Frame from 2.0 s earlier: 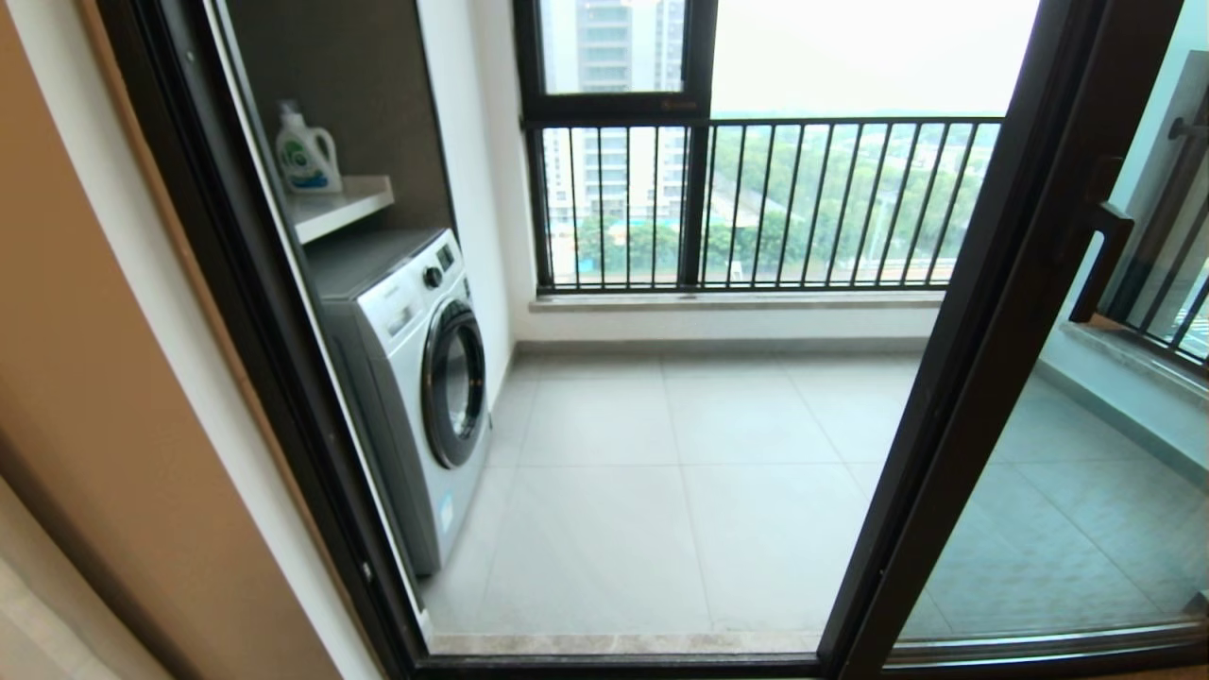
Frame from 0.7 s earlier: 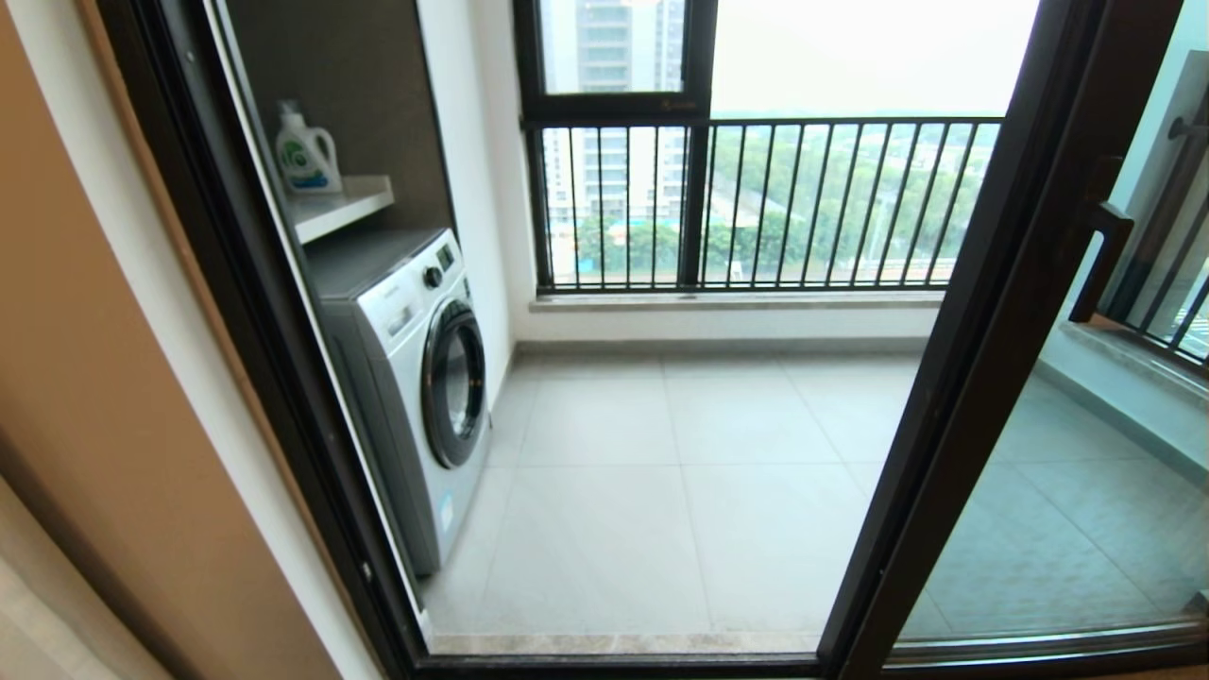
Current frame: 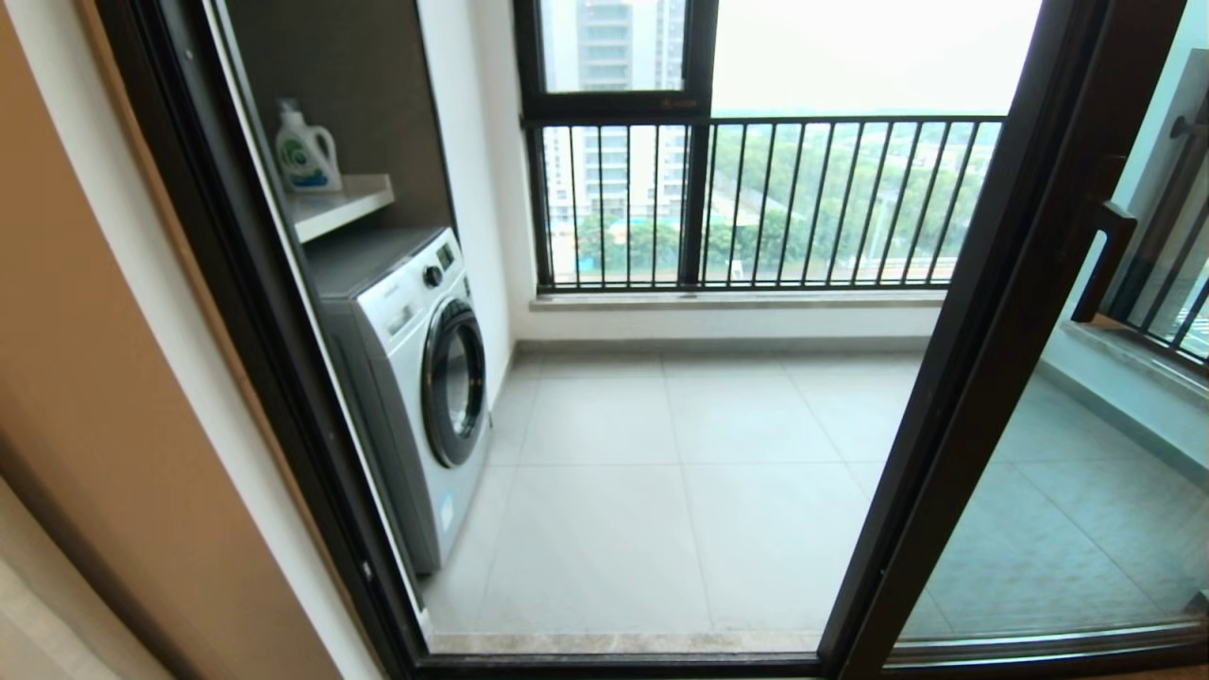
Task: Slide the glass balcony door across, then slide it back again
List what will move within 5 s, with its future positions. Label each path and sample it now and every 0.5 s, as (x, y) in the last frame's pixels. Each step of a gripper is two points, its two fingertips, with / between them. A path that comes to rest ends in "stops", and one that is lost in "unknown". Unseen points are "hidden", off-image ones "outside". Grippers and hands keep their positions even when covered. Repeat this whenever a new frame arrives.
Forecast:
sliding glass door: (1084, 378) (1084, 378) (1084, 378) (1084, 378) (1083, 377) (1081, 377) (1079, 376) (1071, 373) (1053, 367) (1024, 359) (994, 351)
right gripper: outside outside outside (1128, 219)/(1124, 229) (1120, 217)/(1116, 226) (1108, 213)/(1105, 222) (1097, 209)/(1093, 218) (1073, 205)/(1069, 214) (1028, 204)/(1025, 213) (957, 209)/(953, 219) (878, 219)/(877, 229)

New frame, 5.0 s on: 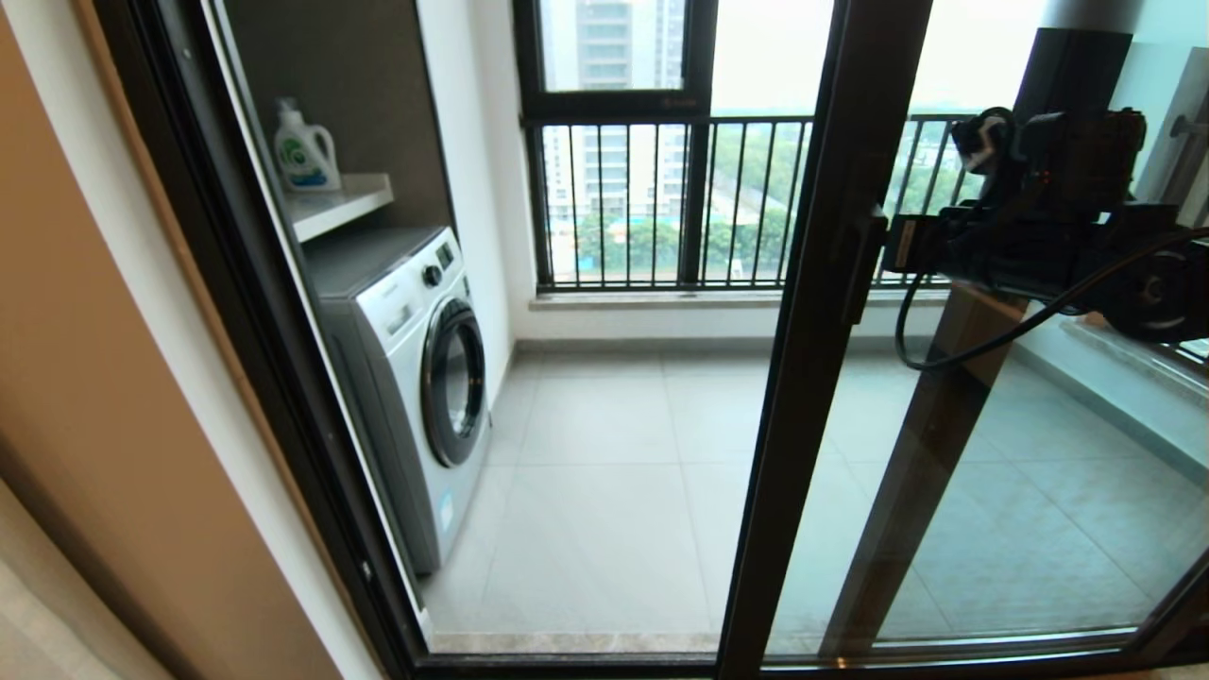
sliding glass door: (994, 351) (972, 346) (956, 342) (940, 339) (919, 335) (897, 331) (878, 327) (864, 324) stops
right gripper: (878, 219)/(877, 229) (829, 226)/(827, 236) (790, 229)/(788, 239) (752, 232)/(750, 241) (702, 238)/(700, 247) (649, 245)/(648, 255) (603, 253)/(601, 263) (585, 256)/(583, 265) (640, 248)/(638, 259) (695, 244)/(691, 255) outside

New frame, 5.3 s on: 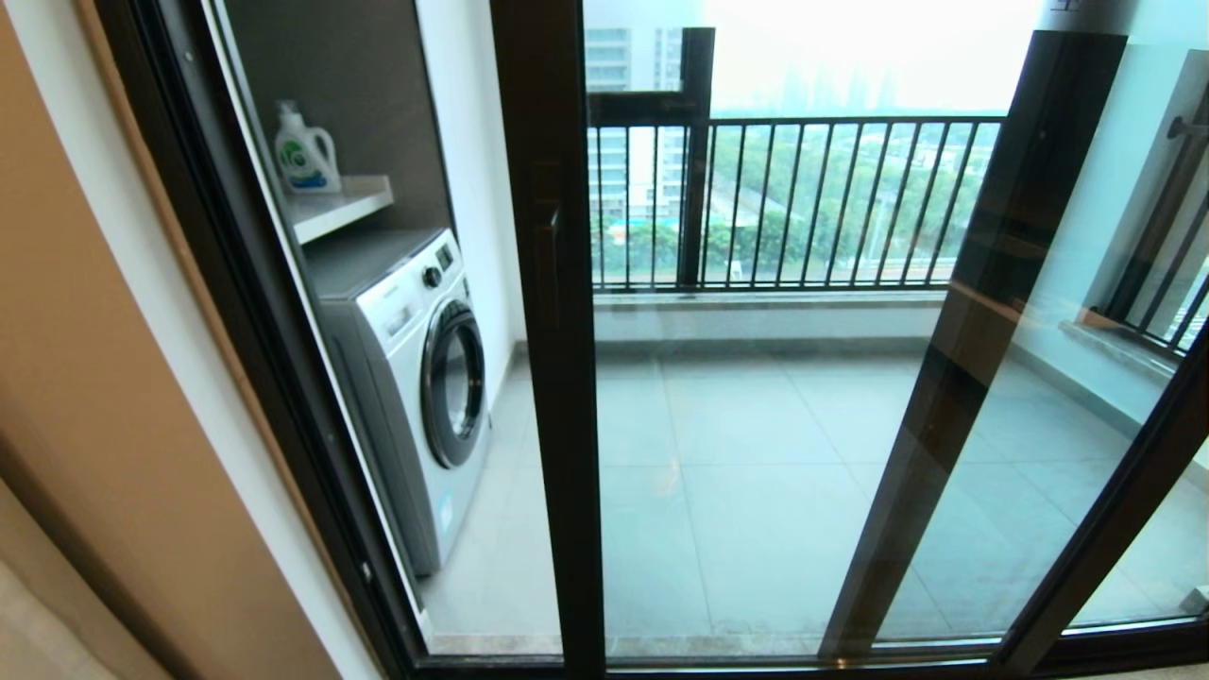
left gripper: outside outside outside outside outside outside (303, 322)/(308, 333) (466, 259)/(471, 269) (565, 245)/(571, 254) (598, 239)/(607, 248) (595, 241)/(604, 248)

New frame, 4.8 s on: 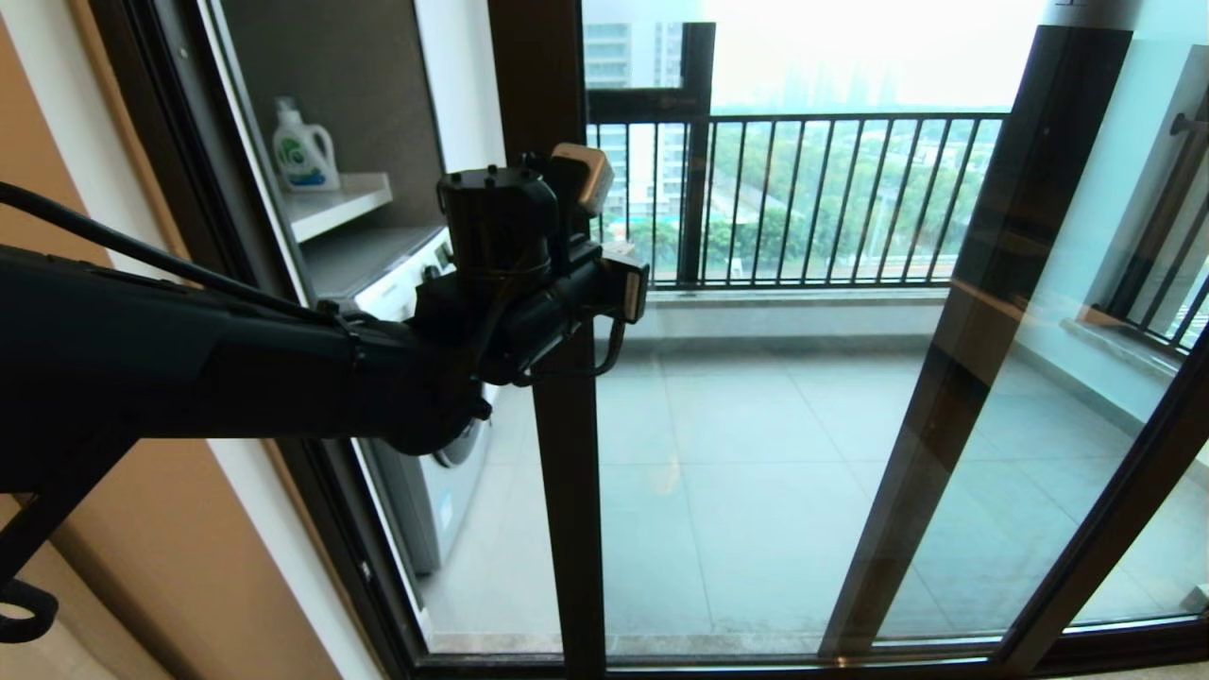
sliding glass door: (859, 323) (859, 323) (858, 323) (852, 323) (840, 321) (811, 316) (779, 312) (751, 310) (721, 309) (687, 308) (657, 308)
left gripper: (603, 246)/(612, 253) (584, 234)/(593, 240) (571, 227)/(580, 232) (563, 228)/(572, 233) (544, 230)/(554, 236) (502, 234)/(512, 239) (444, 241)/(454, 247) (398, 244)/(408, 250) (354, 246)/(363, 251) (306, 246)/(315, 252) (266, 245)/(275, 251)

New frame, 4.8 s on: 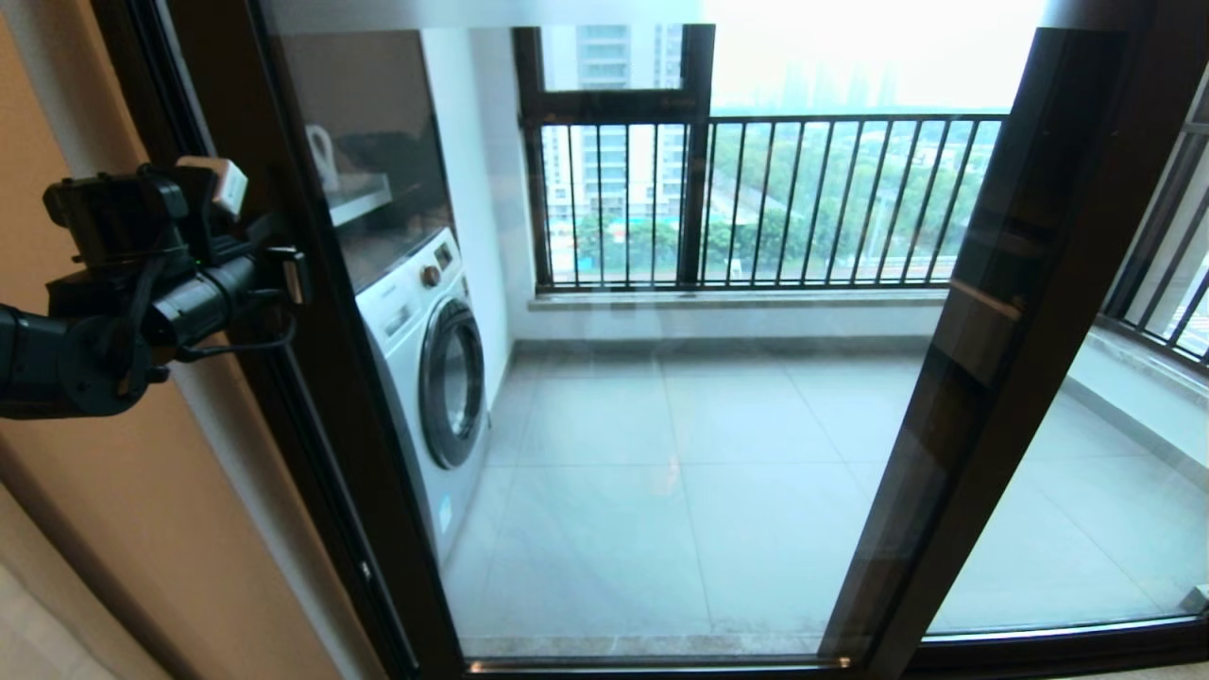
sliding glass door: (665, 308) (645, 308) (637, 308) stops
left gripper: (276, 247)/(285, 253) (252, 242)/(262, 247) (242, 242)/(251, 247) (227, 248)/(236, 254) (212, 255)/(221, 261) (223, 250)/(232, 255) (219, 253)/(229, 259) (232, 250)/(242, 257) (246, 248)/(255, 255) (215, 273)/(222, 283) (183, 288)/(189, 299)

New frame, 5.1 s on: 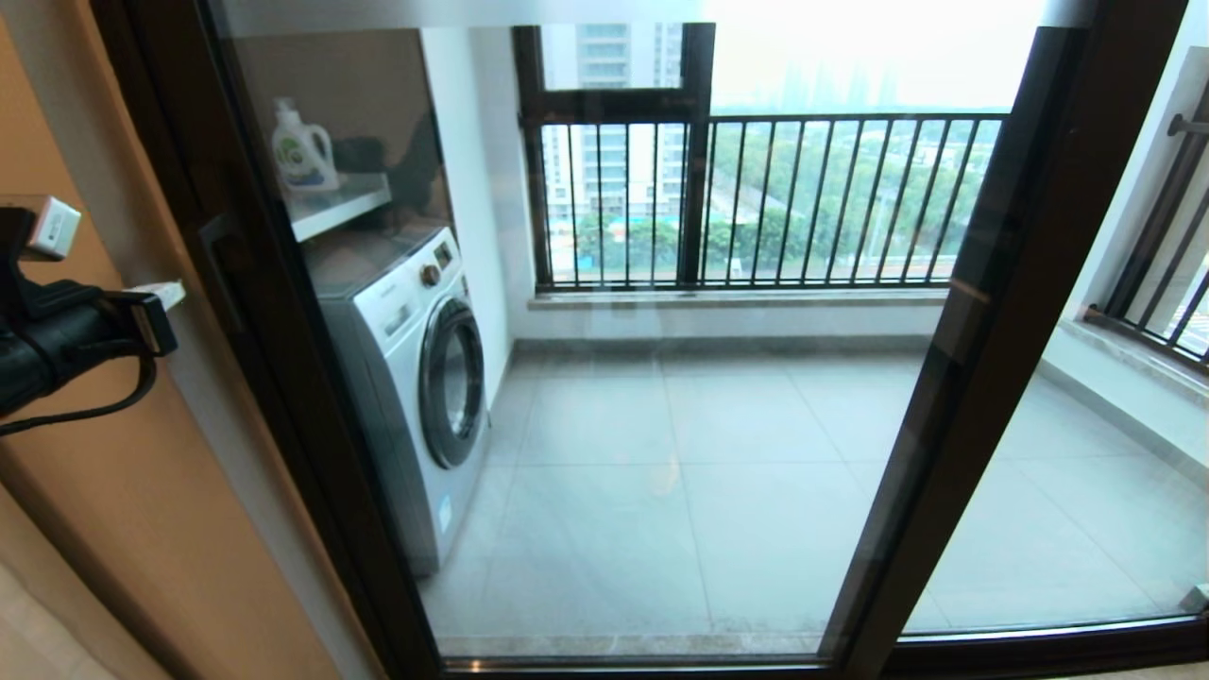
left gripper: (179, 281)/(185, 293) (197, 290)/(203, 300) (215, 293)/(221, 302) (265, 279)/(276, 288) (280, 263)/(291, 270) (292, 241)/(302, 251) (274, 262)/(281, 273) (271, 248)/(279, 258) (280, 207)/(290, 215) (286, 201)/(298, 208) (290, 244)/(301, 252)

